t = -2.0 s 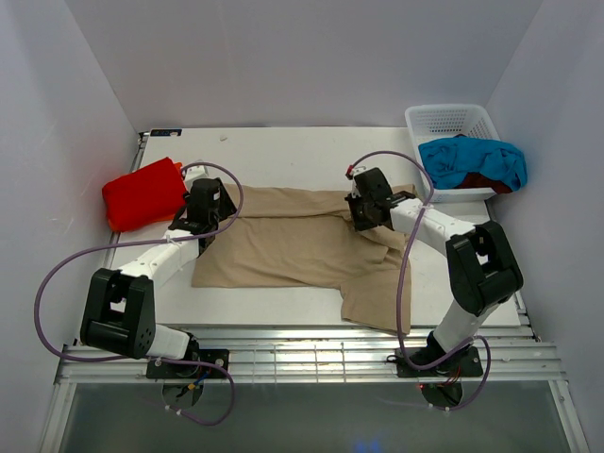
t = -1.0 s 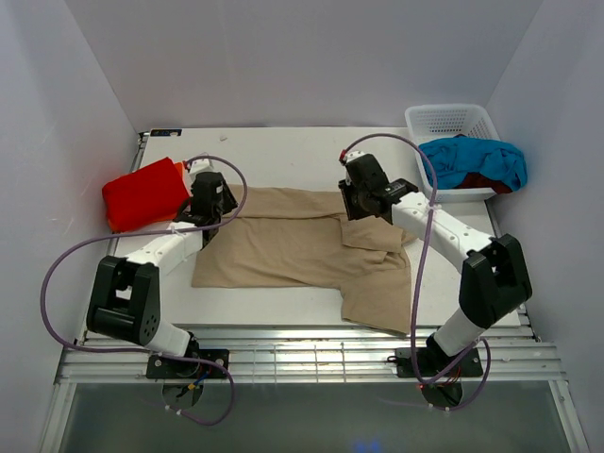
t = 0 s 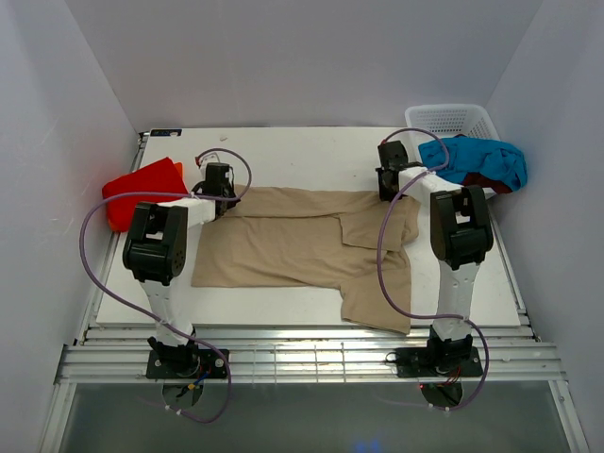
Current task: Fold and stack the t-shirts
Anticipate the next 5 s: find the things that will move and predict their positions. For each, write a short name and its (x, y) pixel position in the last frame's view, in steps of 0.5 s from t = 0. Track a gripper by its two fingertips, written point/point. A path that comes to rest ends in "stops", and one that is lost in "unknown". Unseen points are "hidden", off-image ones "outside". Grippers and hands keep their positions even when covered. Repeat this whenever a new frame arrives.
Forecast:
tan t-shirt: (312, 247) (313, 245) (315, 232) (316, 219) stops
robot's left gripper: (229, 200)/(229, 200) (222, 201)/(222, 201) (225, 191)/(225, 191) (225, 183)/(225, 183) (212, 151)/(216, 148) (216, 221)/(216, 221) (214, 235)/(214, 235) (212, 236)/(212, 236) (209, 256)/(211, 255) (195, 268)/(210, 259) (195, 264)/(210, 256)
robot's right gripper: (391, 197)/(392, 197) (396, 195)/(397, 195) (392, 177)/(393, 177) (383, 164)/(386, 164) (412, 134)/(413, 134) (395, 237)/(396, 237) (397, 247)/(398, 247) (391, 257)/(392, 257) (398, 257)/(406, 257) (399, 260)/(414, 261) (396, 267)/(412, 268)

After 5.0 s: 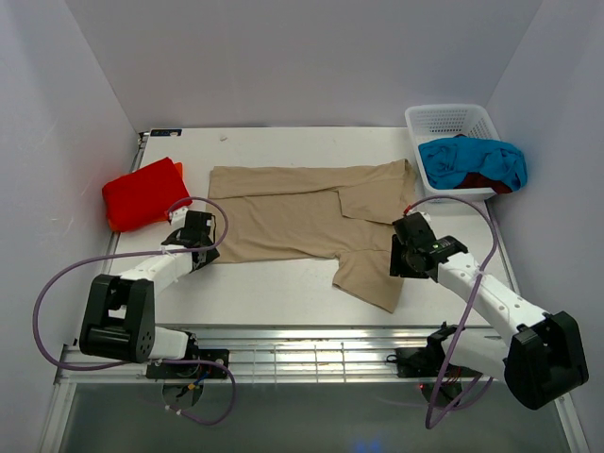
tan t-shirt: (315, 222) (315, 222) (315, 222) (315, 222) (313, 216) (312, 208) (311, 200) (311, 197) (311, 195) (314, 192) (314, 192)
robot's left gripper: (195, 264)/(209, 256) (199, 262)/(206, 257) (200, 261)/(206, 257) (203, 258)/(203, 258) (204, 246)/(204, 246) (207, 218)/(207, 218) (206, 206)/(206, 206) (208, 203)/(208, 203) (206, 196)/(206, 196) (188, 192)/(206, 180) (244, 174)/(258, 168)
robot's right gripper: (395, 270)/(411, 271) (390, 290)/(406, 291) (388, 293)/(401, 293) (392, 294)/(393, 294) (383, 256)/(383, 256) (381, 206)/(382, 206) (389, 172)/(389, 172) (392, 170)/(393, 170) (394, 168)/(395, 168) (398, 164)/(399, 164) (397, 166)/(408, 166)

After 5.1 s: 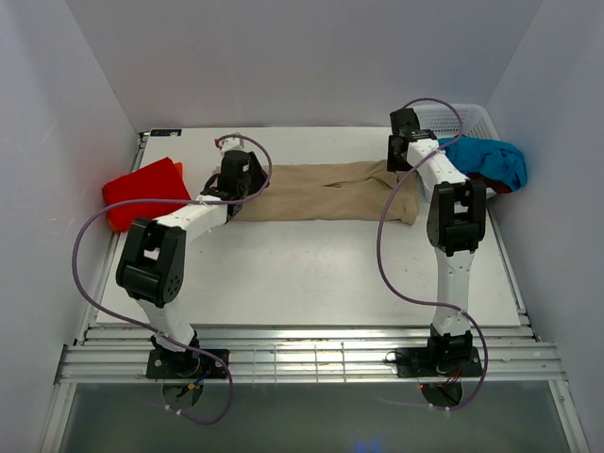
tan t-shirt: (314, 192) (314, 192) (314, 193) (315, 200) (315, 208) stops
robot's left gripper: (252, 179)/(266, 174) (310, 200)/(323, 198) (317, 210)/(329, 209) (319, 221)/(331, 219) (315, 236)/(327, 234) (315, 238)/(326, 236) stops
robot's right gripper: (397, 169)/(410, 169) (369, 162)/(381, 161) (350, 180)/(360, 179) (353, 192)/(356, 192) (356, 195)/(356, 195) (356, 188)/(361, 187) (360, 195)/(366, 194) (366, 194)/(367, 194) (365, 194)/(369, 193) (358, 196)/(368, 194) (362, 197)/(364, 197)

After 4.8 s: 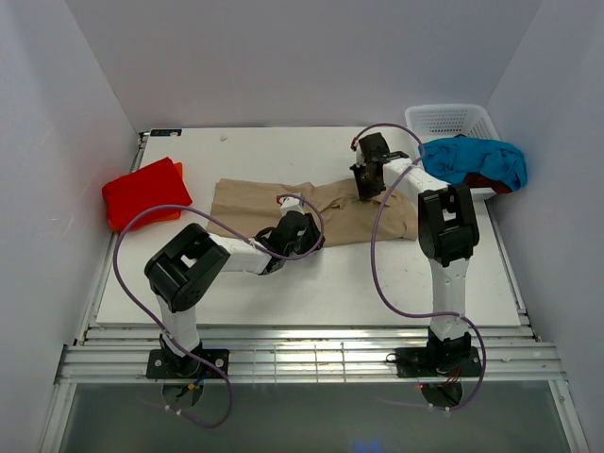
robot's left gripper: (312, 241)/(324, 239) (312, 241)/(324, 239) (312, 241)/(324, 239) (312, 241)/(325, 239) (311, 241)/(325, 239) (311, 240)/(325, 238) (311, 240)/(325, 238) (311, 240)/(325, 238) (312, 240)/(326, 238) (312, 240)/(327, 237) (322, 231)/(335, 231)
robot's right gripper: (362, 197)/(365, 196) (363, 197)/(364, 196) (366, 174)/(367, 174) (362, 193)/(373, 191) (367, 200)/(368, 199) (369, 183)/(370, 183) (370, 174)/(375, 173) (378, 173)/(389, 171) (377, 187)/(389, 184) (367, 191)/(378, 188) (376, 186)/(377, 186)

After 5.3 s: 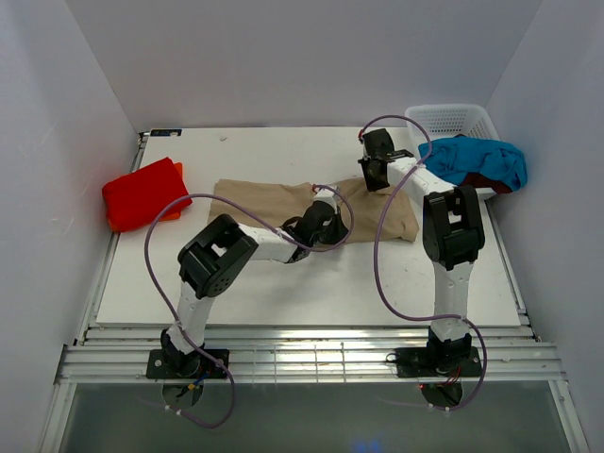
robot's left gripper: (347, 231)/(348, 231) (348, 235)/(348, 235) (347, 238)/(347, 238) (347, 239)/(347, 239) (347, 239)/(347, 239) (347, 240)/(347, 240) (347, 241)/(347, 241) (347, 241)/(347, 241) (346, 241)/(346, 241) (342, 243)/(342, 243) (286, 187)/(286, 187)
robot's right gripper: (377, 186)/(377, 186) (385, 181)/(386, 180) (393, 157)/(400, 156) (355, 174)/(362, 172) (342, 191)/(350, 188) (343, 196)/(350, 194) (347, 195)/(348, 194) (346, 177)/(346, 176) (342, 182)/(349, 179) (359, 166)/(368, 164) (387, 222)/(388, 222)

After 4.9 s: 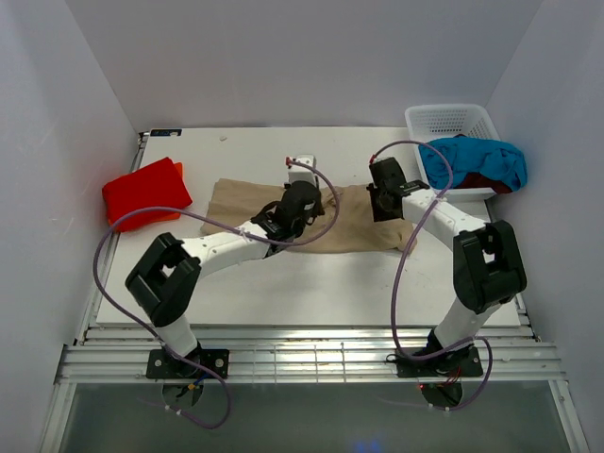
tan t-shirt: (311, 216) (310, 216) (306, 215) (303, 217) (305, 218) (310, 229) (310, 237) (310, 243) (310, 243) (308, 243) (305, 244)
robot's left gripper: (311, 193)/(320, 194) (252, 231)/(252, 231) (242, 230)/(242, 230) (244, 247)/(244, 247) (274, 273)/(274, 273) (320, 284)/(320, 284) (349, 205)/(358, 205) (328, 170)/(328, 170) (333, 170)/(333, 170) (319, 183)/(319, 183) (302, 182)/(302, 182)
robot's right gripper: (380, 215)/(387, 214) (390, 229)/(391, 229) (389, 231)/(390, 230) (393, 223)/(393, 223) (377, 189)/(377, 189) (357, 168)/(357, 168) (370, 134)/(379, 133) (345, 235)/(345, 235) (318, 284)/(319, 284) (311, 304)/(312, 304) (326, 308)/(327, 308)

